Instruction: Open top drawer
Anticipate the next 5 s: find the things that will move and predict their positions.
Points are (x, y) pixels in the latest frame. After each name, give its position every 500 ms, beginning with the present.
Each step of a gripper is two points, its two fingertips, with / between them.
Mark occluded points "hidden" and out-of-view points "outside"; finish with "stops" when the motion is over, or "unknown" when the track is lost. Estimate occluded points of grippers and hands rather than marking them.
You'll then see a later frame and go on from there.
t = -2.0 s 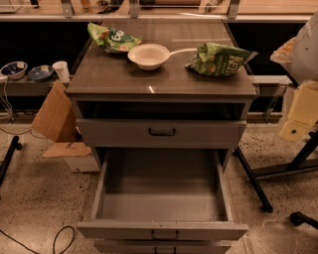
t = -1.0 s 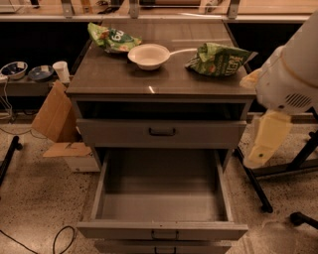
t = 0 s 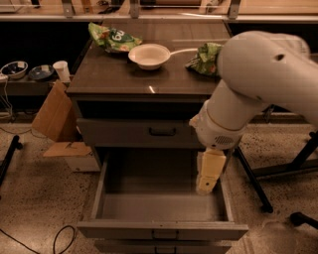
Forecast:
robot gripper with yellow fingers: (203, 192)/(190, 123) (184, 191)/(175, 125) (169, 187)/(162, 124) (160, 176)/(158, 118) (157, 169)/(155, 114) (154, 164)/(153, 111) (151, 161)/(151, 109) (145, 160)/(145, 109) (140, 163)/(141, 112) (140, 164)/(140, 113) (140, 161)/(140, 113)

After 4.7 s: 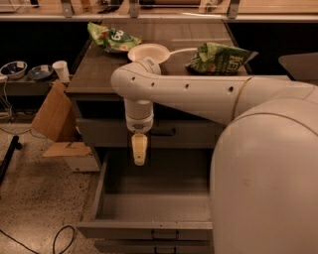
grey drawer with black handle: (161, 123) (161, 125) (161, 126) (162, 131) (162, 135) (162, 138) (162, 139) (161, 141) (161, 143) (161, 145) (161, 146)
robot gripper with yellow fingers: (140, 164)/(140, 114) (140, 159)/(141, 113) (141, 155)/(141, 113) (142, 156)/(142, 116) (143, 157)/(144, 119) (143, 159)/(145, 121) (144, 161)/(145, 123) (144, 164)/(146, 126) (145, 169)/(146, 128) (145, 173)/(146, 131) (147, 182)/(147, 132)

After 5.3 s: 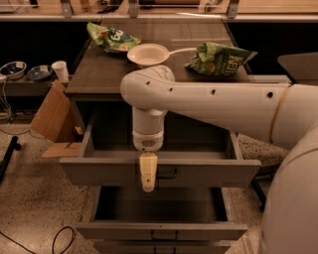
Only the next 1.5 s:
grey drawer with black handle: (161, 146) (161, 147) (160, 151) (160, 152)
robot gripper with yellow fingers: (148, 190)/(148, 133) (165, 213)/(158, 145) (178, 215)/(168, 144) (185, 212)/(176, 140)

